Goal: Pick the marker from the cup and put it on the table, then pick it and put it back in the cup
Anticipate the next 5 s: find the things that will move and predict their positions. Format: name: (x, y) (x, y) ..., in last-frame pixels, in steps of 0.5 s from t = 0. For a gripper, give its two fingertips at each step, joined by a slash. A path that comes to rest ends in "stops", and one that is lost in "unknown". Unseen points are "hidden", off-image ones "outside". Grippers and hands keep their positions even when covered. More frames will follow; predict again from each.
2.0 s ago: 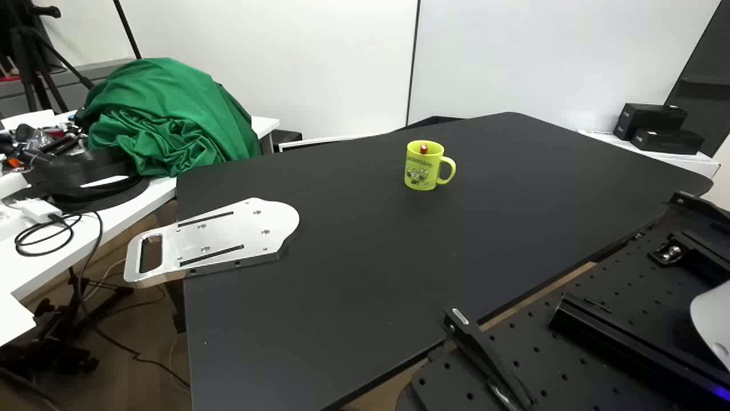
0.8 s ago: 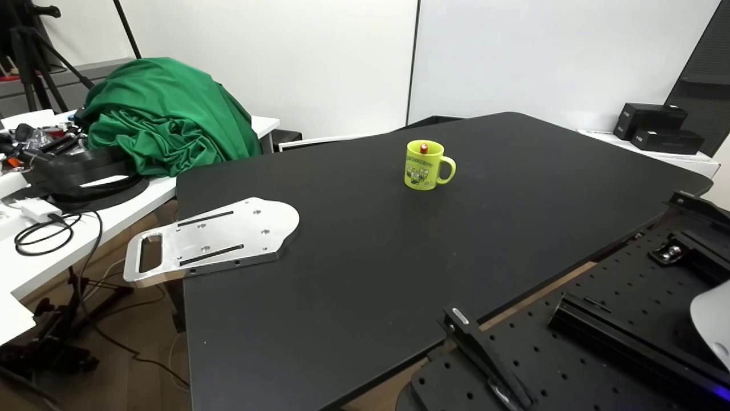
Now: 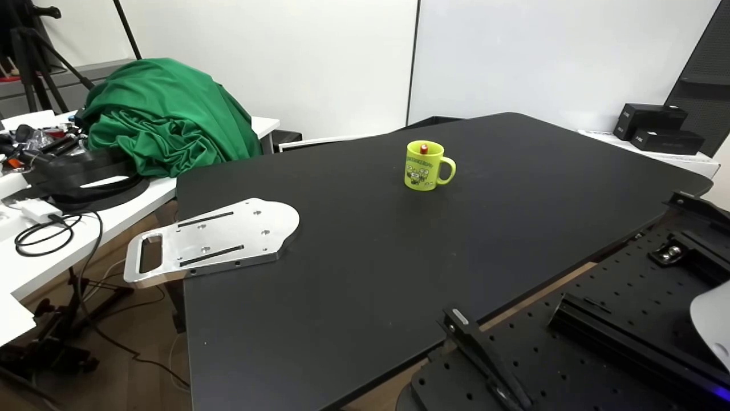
gripper: outside (415, 1)/(391, 27) (431, 71)/(409, 96) (433, 107)/(410, 130) (432, 118)/(408, 141) (436, 122)/(413, 145) (453, 137)/(432, 161) (452, 135)/(430, 158) (447, 131)/(425, 154) (442, 128)/(420, 152) (437, 127)/(415, 151)

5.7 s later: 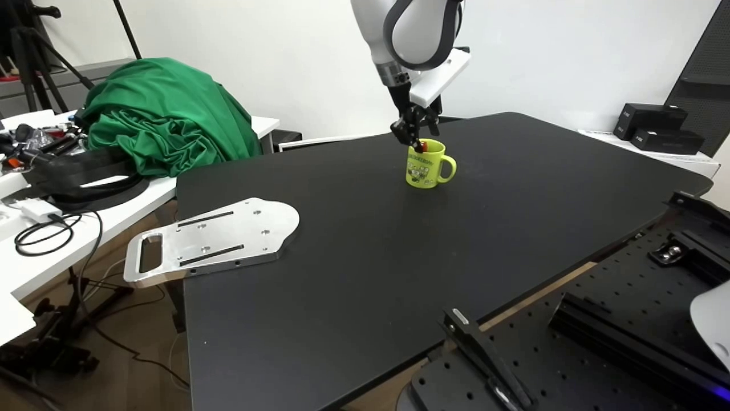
red-capped marker: (423, 162) (427, 159) (430, 155) (432, 137) (417, 126) (402, 116) (399, 124) (401, 157) (403, 190) (398, 209) (385, 210)
gripper: (433, 133)/(418, 149) (427, 139)/(423, 144) (432, 135)/(427, 140) (429, 116)/(423, 121) (413, 107)/(407, 111) (397, 92)/(391, 96) (396, 100)/(390, 103) (400, 149)/(395, 151) (397, 180)/(391, 183) (377, 195)/(372, 197) (362, 194)/(353, 199)

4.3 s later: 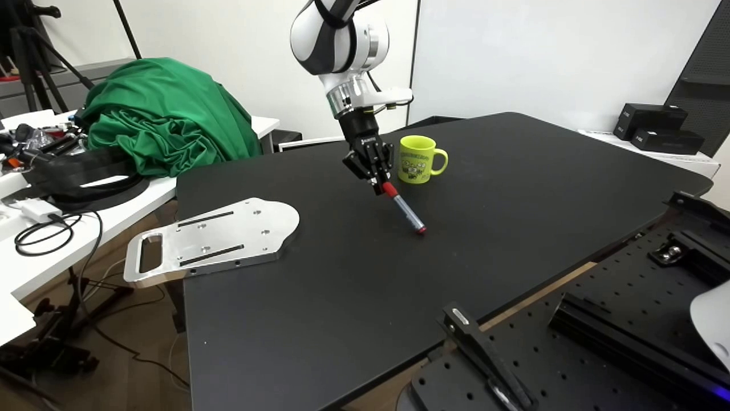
red-capped marker: (404, 208) (391, 210) (379, 211) (379, 211) (379, 211) (379, 211) (379, 211) (379, 211) (379, 211) (379, 211) (385, 209)
gripper: (387, 190)/(381, 193) (365, 194)/(359, 197) (365, 188)/(349, 197) (367, 165)/(340, 180) (376, 167)/(349, 183) (400, 176)/(374, 194) (409, 178)/(381, 195) (409, 187)/(379, 205) (410, 194)/(380, 211) (411, 204)/(383, 219) (402, 211)/(390, 218)

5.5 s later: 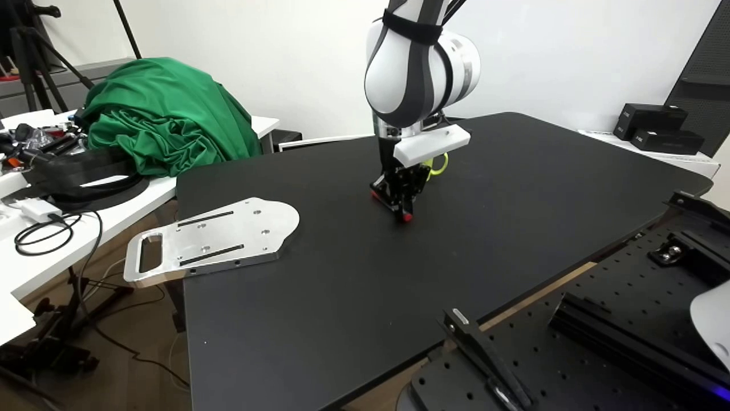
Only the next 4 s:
red-capped marker: (391, 207) (397, 180) (403, 154) (401, 137) (405, 127) (417, 126) (427, 136) (431, 150) (421, 160)
gripper: (406, 211)/(399, 215) (412, 193)/(404, 196) (415, 156)/(406, 157) (406, 128)/(396, 126) (411, 125)/(402, 122) (424, 114)/(414, 111) (435, 127)/(426, 124) (440, 141)/(428, 138) (440, 132)/(409, 122)

